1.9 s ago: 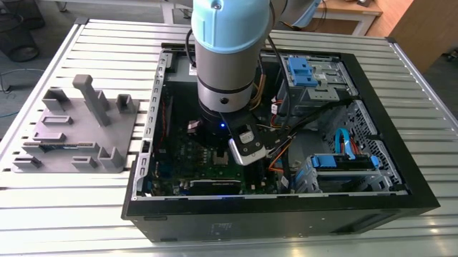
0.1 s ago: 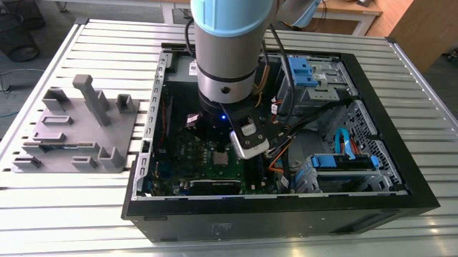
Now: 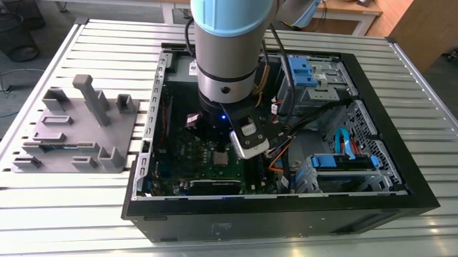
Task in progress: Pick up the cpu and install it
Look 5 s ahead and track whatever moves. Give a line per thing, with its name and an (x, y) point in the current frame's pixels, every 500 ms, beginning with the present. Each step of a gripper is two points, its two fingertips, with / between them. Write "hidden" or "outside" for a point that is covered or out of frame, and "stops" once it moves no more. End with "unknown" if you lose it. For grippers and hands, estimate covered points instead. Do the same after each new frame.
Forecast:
gripper: (226, 158)/(226, 158) (226, 157)/(226, 157) (227, 157)/(227, 157) (231, 156)/(231, 156) (236, 155)/(236, 155) (240, 154)/(240, 154) (243, 153)/(242, 153) (248, 152)/(248, 152) (252, 152)/(252, 152) stops

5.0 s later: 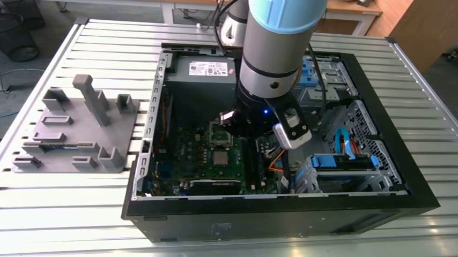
gripper: (254, 152)/(254, 152) (254, 152)/(254, 152) (254, 152)/(253, 152) (253, 150)/(253, 151) (252, 147)/(252, 147) (252, 145)/(251, 145) (251, 145)/(251, 145) (251, 146)/(250, 146) (251, 145)/(250, 145) (250, 143)/(250, 143) (249, 141)/(249, 141)

